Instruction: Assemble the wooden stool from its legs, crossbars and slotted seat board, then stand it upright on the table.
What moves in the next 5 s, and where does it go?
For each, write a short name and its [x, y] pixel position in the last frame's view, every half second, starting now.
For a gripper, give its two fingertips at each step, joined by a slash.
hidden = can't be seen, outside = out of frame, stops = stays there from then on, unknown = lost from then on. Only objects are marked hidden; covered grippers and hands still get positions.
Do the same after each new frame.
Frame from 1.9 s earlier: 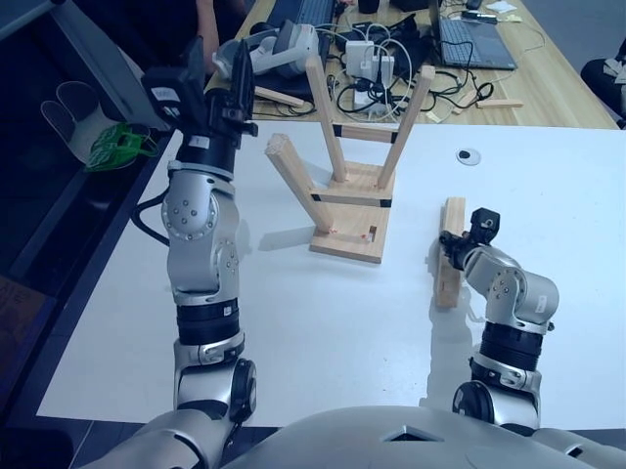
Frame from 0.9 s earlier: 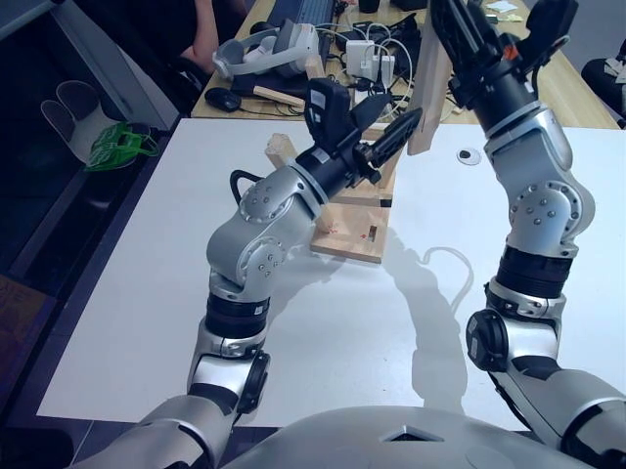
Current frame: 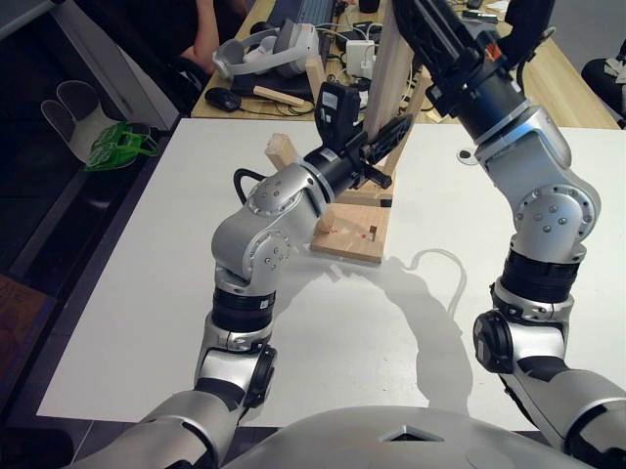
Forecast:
wooden stool leg: [393, 54] [389, 57] [419, 74] [431, 87] [432, 83] [431, 83] [430, 81] [447, 56] [468, 41] [461, 115] [466, 139]
left gripper: [391, 111]/[412, 116] [386, 116]/[407, 122] [389, 156]/[403, 164] [397, 181]/[403, 194] [398, 180]/[403, 192] [396, 178]/[402, 191] [396, 177]/[402, 189] [377, 149]/[389, 166] [317, 101]/[345, 117] [207, 87]/[257, 81] [297, 224]/[327, 237]
right gripper: [394, 0]/[418, 0] [388, 5]/[426, 10] [417, 22]/[440, 19] [423, 31]/[451, 30] [428, 15]/[455, 14] [436, 4]/[460, 4] [445, 0]/[468, 0] [477, 0]/[500, 0] [504, 14]/[528, 14] [467, 74]/[488, 76] [473, 102]/[491, 105]

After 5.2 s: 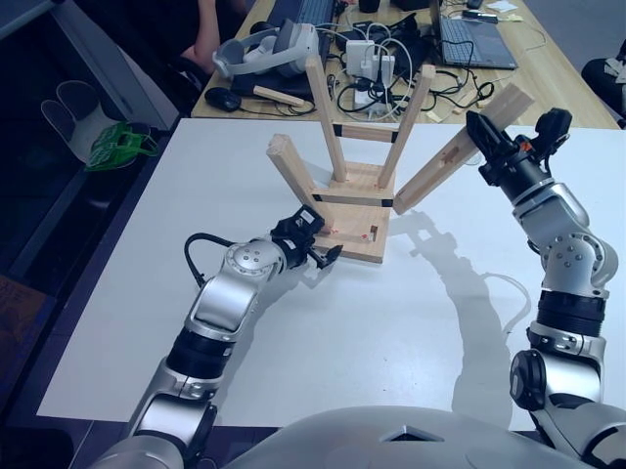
wooden stool leg: [462, 149] [455, 161] [453, 174] [450, 170] [446, 170] [444, 171] [447, 167] stops
wooden stool assembly: [349, 176] [366, 178] [367, 179] [367, 181] [367, 183] [368, 182] [372, 176] [376, 170] stops
left gripper: [311, 231]/[342, 246] [348, 240]/[379, 262] [345, 224]/[378, 244] [350, 213]/[384, 235] [353, 206]/[387, 228] [351, 202]/[386, 223] [346, 193]/[383, 213] [341, 185]/[380, 203] [334, 178]/[373, 192] [334, 177]/[373, 190] outside
right gripper: [468, 113]/[485, 116] [462, 127]/[477, 130] [459, 142]/[474, 144] [448, 142]/[466, 142] [435, 152]/[457, 150] [430, 144]/[455, 138] [438, 91]/[466, 82] [446, 38]/[477, 25] [424, 107]/[450, 101] [398, 165]/[414, 164] [354, 166]/[364, 164]

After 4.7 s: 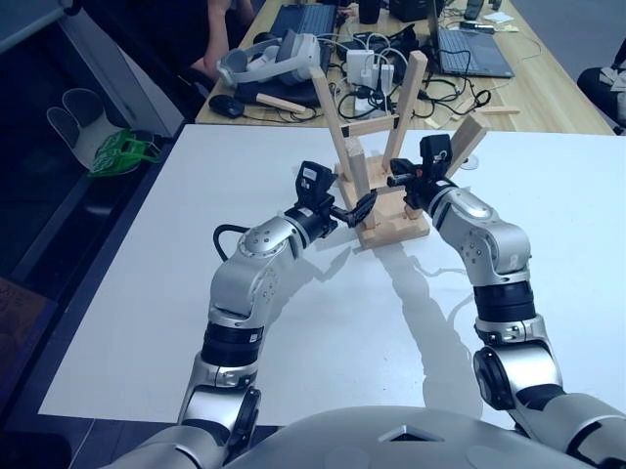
wooden stool leg: [446, 164] [448, 163] [450, 162] [455, 157] [471, 140] [463, 133] [444, 138] stops
wooden stool assembly: [377, 169] [377, 167] [378, 166] [382, 165] [401, 167] [414, 179] [399, 185] [401, 184] [401, 184] [400, 185] [397, 187]
left gripper: [337, 178]/[377, 191] outside outside outside [235, 0]/[286, 0] [241, 0]/[294, 0] [222, 0]/[278, 0] [182, 0]/[233, 0] [268, 155]/[290, 156] [319, 246]/[324, 249] [318, 245]/[324, 247]
right gripper: [391, 162]/[404, 161] [329, 168]/[338, 166] [267, 174]/[272, 171] [282, 163]/[286, 159] [376, 151]/[381, 150] [383, 136]/[389, 134] [378, 61]/[385, 58] outside outside [462, 255]/[465, 251] [455, 253]/[458, 249]

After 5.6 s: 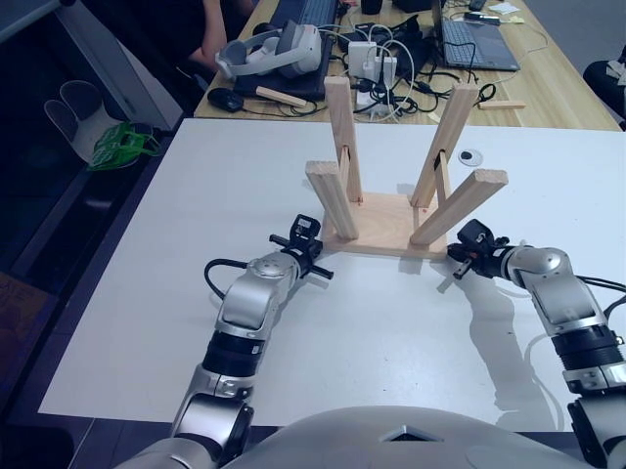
wooden stool leg: [445, 145] [452, 153] [451, 151] [446, 149] [443, 155] [440, 161] [437, 167] [434, 173] [432, 179] [405, 203] [372, 231]
wooden stool assembly: [394, 191] [400, 200] [404, 192] [403, 178] [401, 169] [400, 167] [399, 167] [400, 169] [399, 172] [372, 175] [336, 178]
left gripper: [318, 242]/[323, 245] [322, 251]/[326, 254] [324, 247]/[327, 250] [323, 235]/[326, 238] [320, 225]/[322, 228] [318, 220]/[321, 223] [316, 216]/[319, 219] [317, 212]/[320, 215] [317, 211]/[320, 214] [350, 213]/[353, 216] [389, 202]/[392, 205]
right gripper: [447, 251]/[449, 246] [454, 262]/[455, 258] [460, 260]/[461, 256] [464, 251]/[465, 247] [465, 244]/[466, 240] [465, 240]/[466, 236] [465, 238]/[466, 234] [467, 234]/[468, 231] [468, 232]/[469, 228] [444, 230]/[445, 227] [413, 233]/[414, 229]

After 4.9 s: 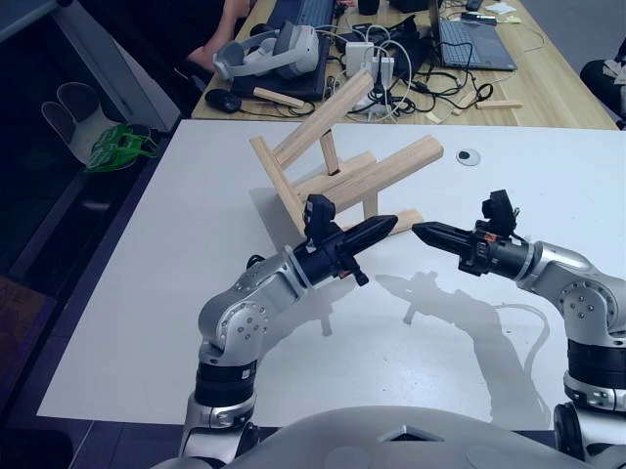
wooden stool leg: [372, 231] [372, 231] [372, 231] [377, 226] [391, 212] [404, 198] [405, 185] [397, 174] [385, 164] stops
wooden stool assembly: [336, 178] [336, 178] [336, 178] [340, 176] [349, 171] [357, 165] [359, 160] [357, 154] [353, 148] stops
left gripper: [395, 216]/[398, 219] [330, 172]/[334, 174] [243, 145]/[247, 146] [281, 191]/[286, 193] [319, 199]/[323, 201] [357, 207]/[360, 209] [387, 202]/[390, 205] [402, 190]/[405, 193] [412, 174]/[415, 177] [279, 188]/[284, 189] [269, 198]/[274, 200]
right gripper: [412, 229]/[413, 226] [415, 237]/[416, 233] [417, 238]/[418, 234] [418, 239]/[419, 235] [426, 234]/[427, 231] [434, 230]/[435, 227] [441, 223]/[442, 220] [443, 217]/[444, 214] [443, 211]/[445, 208] [457, 205]/[461, 201] [429, 203]/[433, 199]

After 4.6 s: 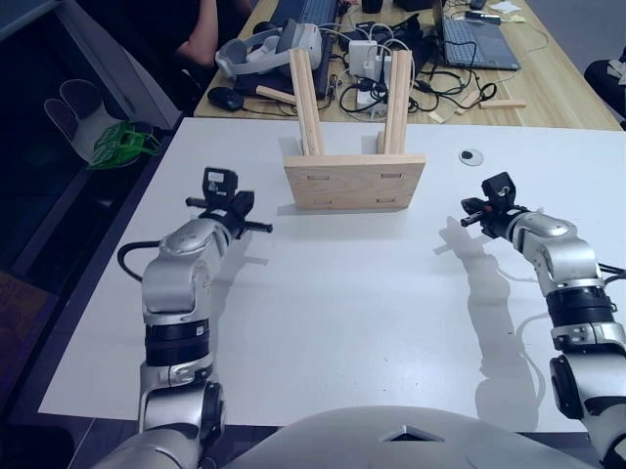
wooden stool leg: [384, 163] [385, 163] [385, 163] [386, 164] [391, 172] [396, 188] [402, 196] stops
wooden stool assembly: [353, 148] [355, 148] [355, 148] [356, 149] [359, 157] [363, 171] [368, 180] [373, 181] stops
left gripper: [247, 191]/[253, 192] [274, 199]/[279, 201] [283, 192]/[288, 194] [289, 190]/[293, 192] [290, 196]/[294, 199] [289, 208]/[293, 211] [291, 215]/[295, 218] [297, 218]/[300, 221] [300, 224]/[304, 227] [303, 234]/[307, 237] [304, 235]/[308, 238]
right gripper: [461, 203]/[465, 199] [422, 203]/[425, 199] [420, 188]/[424, 184] [418, 180]/[422, 176] [425, 192]/[428, 188] [430, 212]/[433, 208] [435, 223]/[437, 219] [444, 223]/[446, 219] [449, 223]/[452, 219] [446, 229]/[449, 225] [446, 230]/[449, 226]

